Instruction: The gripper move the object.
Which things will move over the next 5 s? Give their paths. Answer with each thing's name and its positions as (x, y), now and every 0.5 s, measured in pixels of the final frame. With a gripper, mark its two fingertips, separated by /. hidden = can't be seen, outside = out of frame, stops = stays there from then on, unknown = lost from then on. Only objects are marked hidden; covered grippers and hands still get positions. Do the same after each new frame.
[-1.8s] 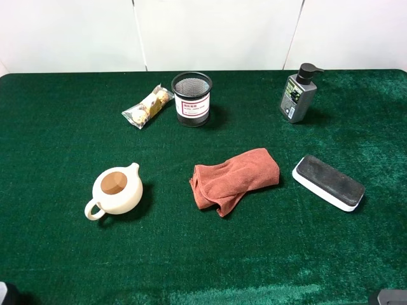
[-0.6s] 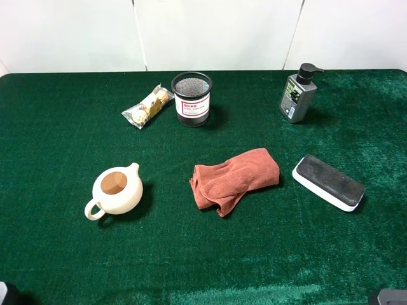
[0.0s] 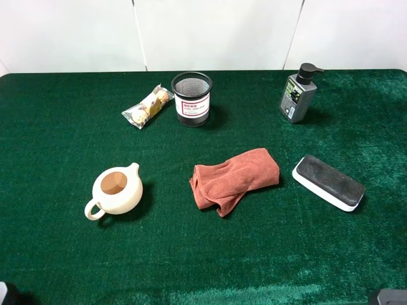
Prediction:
black and white board eraser: (329, 182) (329, 182) (329, 182) (329, 182) (329, 182) (329, 182) (329, 182) (331, 181) (337, 173) (352, 166) (343, 138)
black robot gripper: outside (375, 144)/(399, 117) (353, 158)/(375, 129) (333, 171)/(353, 142) (324, 184)/(343, 153) (317, 195)/(337, 163) (315, 197)/(333, 168) (318, 193)/(332, 170) (324, 185)/(339, 163) (334, 175)/(353, 154) (324, 144)/(348, 125)

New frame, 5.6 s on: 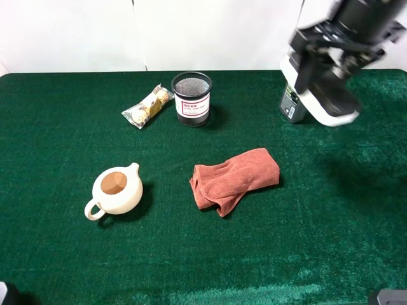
black and white board eraser: (320, 88) (282, 71) (247, 58) (237, 69) (243, 88) (241, 93) (239, 99) (237, 101) stops
black robot gripper: (300, 91)/(333, 75) (264, 74)/(296, 64) (231, 61)/(262, 57) (223, 71)/(250, 68) (230, 87)/(257, 85) (227, 90)/(256, 88) (224, 93)/(254, 92) (220, 95)/(255, 94) (225, 86)/(262, 83) (230, 72)/(271, 67) (239, 50)/(285, 46)

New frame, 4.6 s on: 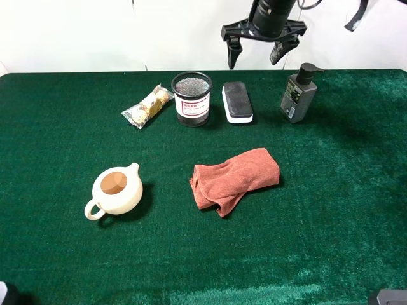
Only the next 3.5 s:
black robot gripper: (231, 69)/(273, 64) (244, 44)/(292, 40) (281, 26)/(340, 23) (327, 23)/(397, 18) outside outside outside outside

